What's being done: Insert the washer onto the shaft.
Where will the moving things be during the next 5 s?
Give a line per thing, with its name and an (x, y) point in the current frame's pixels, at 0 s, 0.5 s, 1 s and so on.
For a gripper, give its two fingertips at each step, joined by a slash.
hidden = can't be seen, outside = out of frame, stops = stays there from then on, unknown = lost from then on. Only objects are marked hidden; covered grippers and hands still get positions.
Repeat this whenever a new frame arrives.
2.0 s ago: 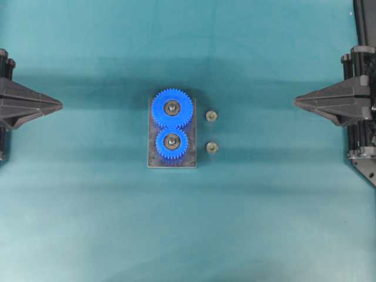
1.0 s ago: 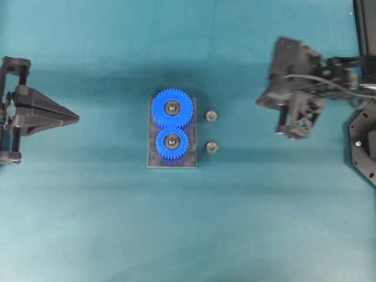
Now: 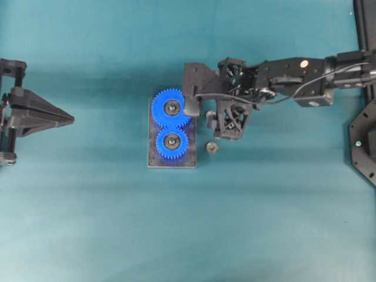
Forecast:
small metal washer: (211, 116) (211, 116) (211, 116) (212, 115) (215, 113) (200, 108) (179, 107) (173, 107) stops
robot's left gripper: (67, 114)/(67, 116) (64, 113)/(63, 115) (63, 113)/(63, 115) (64, 113)/(63, 115) (64, 114)/(63, 116) (63, 114)/(63, 116) (63, 114)/(63, 116) (60, 113)/(60, 115) stops
robot's right gripper: (208, 125)/(210, 97) (208, 130)/(210, 103) (210, 130)/(212, 104) (211, 125)/(212, 109) (216, 120)/(217, 109) (199, 111)/(199, 99) (174, 107)/(174, 95) (170, 111)/(170, 99) (170, 112)/(169, 100) (174, 116)/(173, 94) (189, 122)/(190, 92)

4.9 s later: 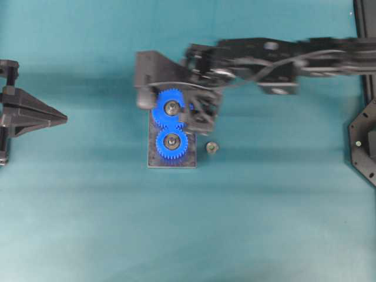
robot's right gripper: (180, 119)/(181, 89) (214, 153)/(216, 124) (210, 162)/(212, 135) (210, 160)/(212, 134) (211, 158)/(213, 138) (211, 156)/(212, 144) (204, 153)/(205, 140) (177, 148)/(178, 135) (171, 149)/(171, 136) stops

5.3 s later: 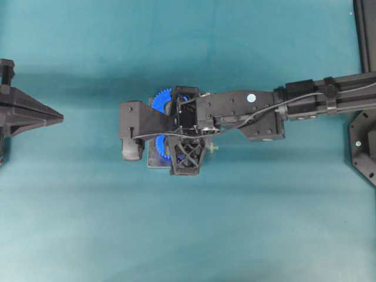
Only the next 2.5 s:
robot's right gripper: (170, 147)/(170, 134) (167, 155)/(168, 124) (169, 150)/(170, 119) (184, 141)/(187, 109) (204, 140)/(209, 109) unknown

